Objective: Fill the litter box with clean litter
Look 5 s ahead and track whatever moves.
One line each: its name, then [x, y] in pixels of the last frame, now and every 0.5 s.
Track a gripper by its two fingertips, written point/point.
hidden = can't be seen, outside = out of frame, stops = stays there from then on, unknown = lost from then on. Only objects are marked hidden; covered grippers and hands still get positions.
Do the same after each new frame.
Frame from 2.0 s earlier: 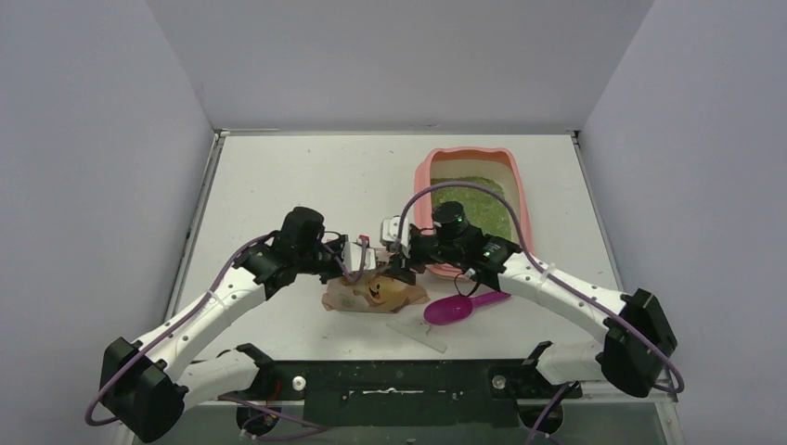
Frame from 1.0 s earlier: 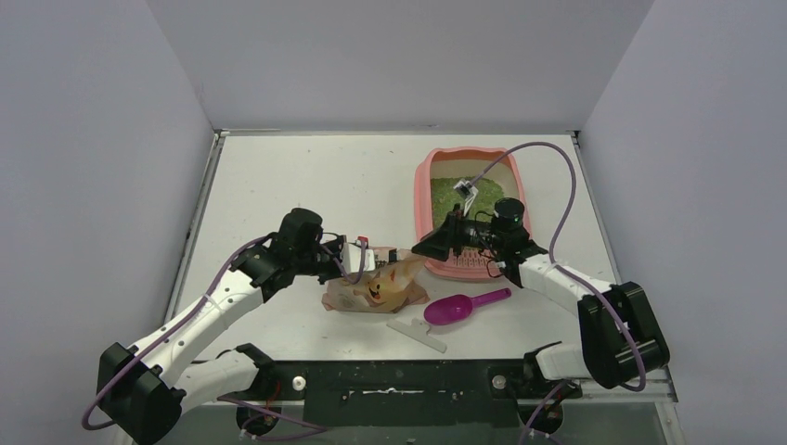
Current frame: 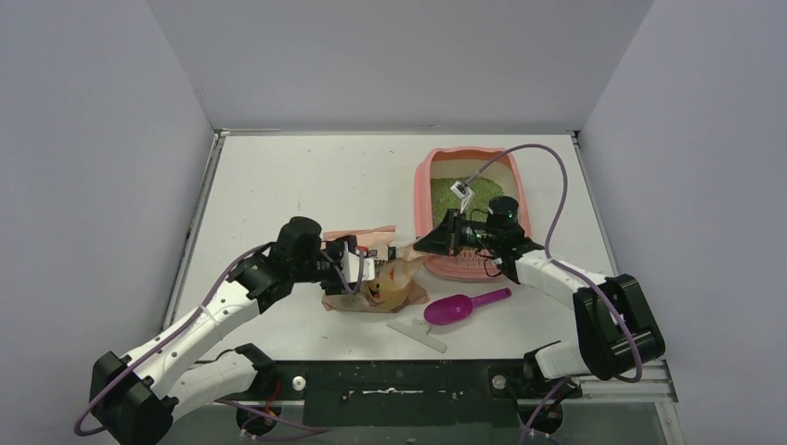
robot's left gripper: [359, 254]/[360, 280] [399, 250]/[394, 281] [403, 240]/[399, 266] [387, 234]/[390, 264] [353, 231]/[370, 262] [344, 248]/[363, 277] [345, 251]/[364, 280] [338, 248]/[358, 277] [327, 253]/[350, 279] [326, 255]/[350, 281] [325, 260]/[348, 286]
robot's right gripper: [414, 246]/[415, 246] [416, 247]/[417, 248] [408, 239]/[413, 243] [406, 246]/[413, 247] [410, 254]/[415, 236] [413, 267]/[409, 257] [419, 271]/[418, 258] [428, 234]/[449, 219] [404, 259]/[415, 234] [401, 263]/[406, 248] [380, 259]/[381, 258]

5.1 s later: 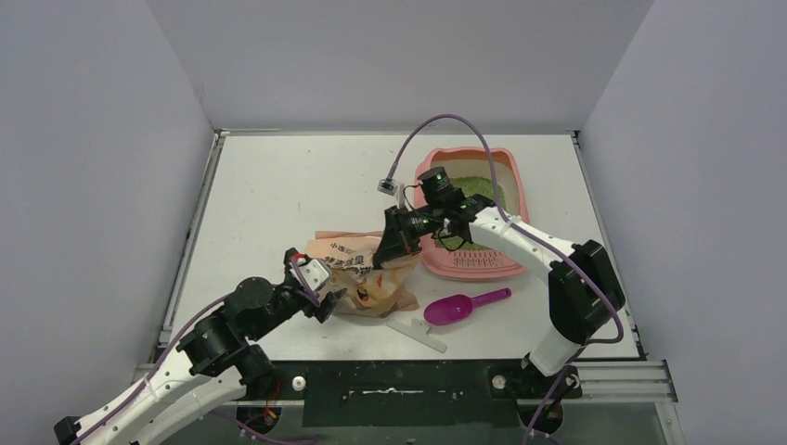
tan printed litter bag: [363, 274] [352, 272] stops
robot's left gripper: [323, 261]/[346, 287] [318, 257]/[340, 286] [344, 256]/[355, 291] [348, 251]/[355, 281] [345, 255]/[350, 280] [339, 262]/[342, 273] [336, 253]/[341, 278] [342, 265]/[342, 267] [339, 263]/[339, 266] [338, 261]/[339, 266] [327, 245]/[337, 271]
robot's right gripper: [373, 261]/[374, 260] [369, 244]/[375, 243] [390, 244]/[402, 239] [394, 287]/[399, 264] [389, 277]/[391, 255] [389, 261]/[389, 256] [389, 263]/[389, 261] [395, 270]/[395, 267] [373, 278]/[377, 254] [367, 264]/[368, 258] [367, 267]/[370, 257]

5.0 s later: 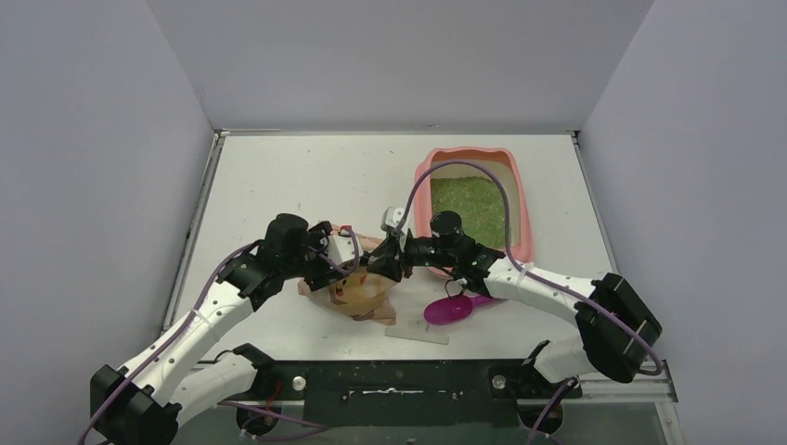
robot's left gripper: [327, 244]/[336, 271] [319, 236]/[333, 263] [314, 229]/[344, 250] [317, 239]/[347, 255] [318, 242]/[347, 258] [325, 247]/[353, 263] [326, 247]/[353, 263] [327, 248]/[354, 264] [319, 246]/[347, 262] [324, 250]/[351, 266] [314, 241]/[347, 257]
robot's right gripper: [366, 267]/[370, 254] [392, 228]/[413, 213] [365, 252]/[380, 254] [357, 251]/[364, 255] [383, 244]/[407, 241] [356, 261]/[372, 265] [360, 256]/[378, 258] [372, 270]/[394, 263] [363, 264]/[365, 264] [371, 252]/[374, 252] [380, 247]/[405, 244]

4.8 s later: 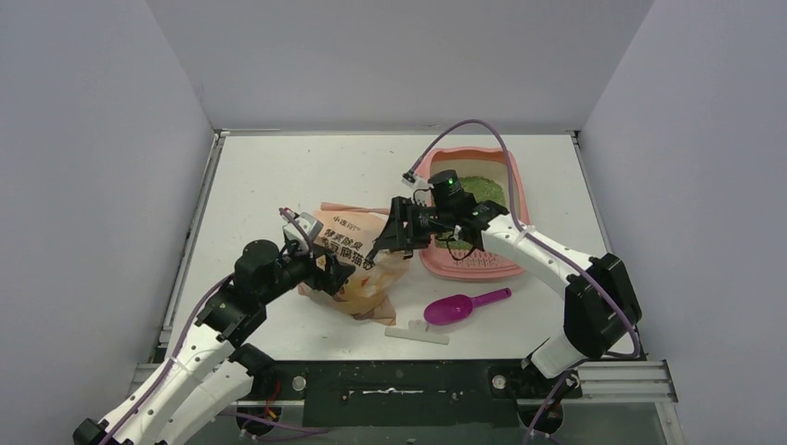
robot's left gripper: [327, 248]/[354, 265] [287, 226]/[323, 233] [298, 212]/[321, 212] [315, 213]/[326, 213] [329, 218]/[329, 218] [318, 211]/[319, 211] [312, 210]/[312, 210] [307, 209]/[308, 209] stops
robot's right gripper: [376, 247]/[390, 247] [389, 260]/[412, 254] [385, 264]/[402, 257] [379, 260]/[394, 253] [387, 264]/[400, 256] [386, 264]/[397, 256] [386, 266]/[390, 263] [391, 263]/[392, 263] [375, 247]/[389, 235] [357, 269]/[371, 255] [356, 257]/[358, 256]

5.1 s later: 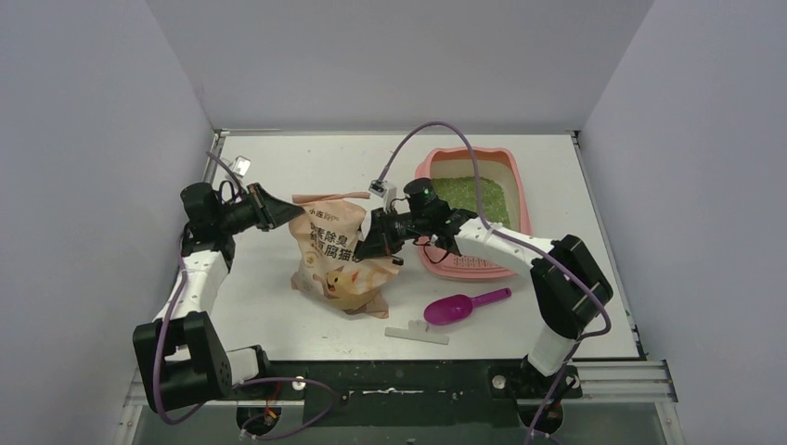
robot's left gripper: [302, 207]/[303, 207] [300, 207]/[300, 207] [300, 206]/[301, 206] [295, 201]/[306, 201] [318, 206]/[323, 207] [323, 208]/[323, 208] [319, 212]/[319, 212] [318, 212]/[318, 212] [318, 211]/[318, 211] [316, 208]/[316, 208] [300, 216]/[314, 220]
robot's right gripper: [357, 256]/[358, 255] [352, 251]/[361, 248] [345, 247]/[352, 243] [355, 234]/[356, 235] [357, 235]/[358, 236] [369, 234]/[370, 235] [362, 238]/[372, 242] [374, 236]/[389, 238] [356, 239]/[374, 228] [355, 239]/[362, 234] [372, 225]/[374, 225]

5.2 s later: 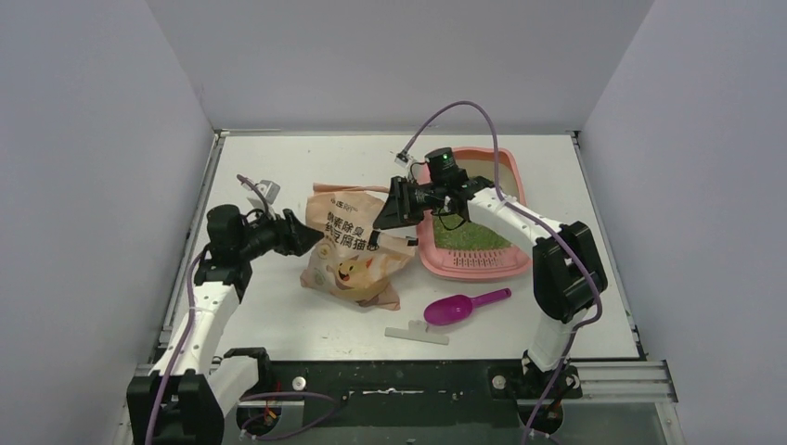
robot's left gripper: [307, 228]/[323, 232] [341, 231]/[357, 245] [351, 230]/[359, 235] [353, 234]/[359, 239] [350, 220]/[365, 233] [305, 198]/[332, 207] [275, 203]/[304, 203] [294, 198]/[304, 201] [302, 196]/[312, 207] [303, 197]/[316, 215] [318, 202]/[325, 216]
robot's right gripper: [375, 226]/[381, 226] [390, 226]/[404, 222] [372, 250]/[383, 244] [372, 251]/[374, 250] [390, 236]/[397, 237] [406, 254]/[428, 234] [408, 254]/[434, 227] [405, 265]/[430, 241] [396, 260]/[421, 238] [398, 247]/[424, 228] [399, 250]/[424, 244]

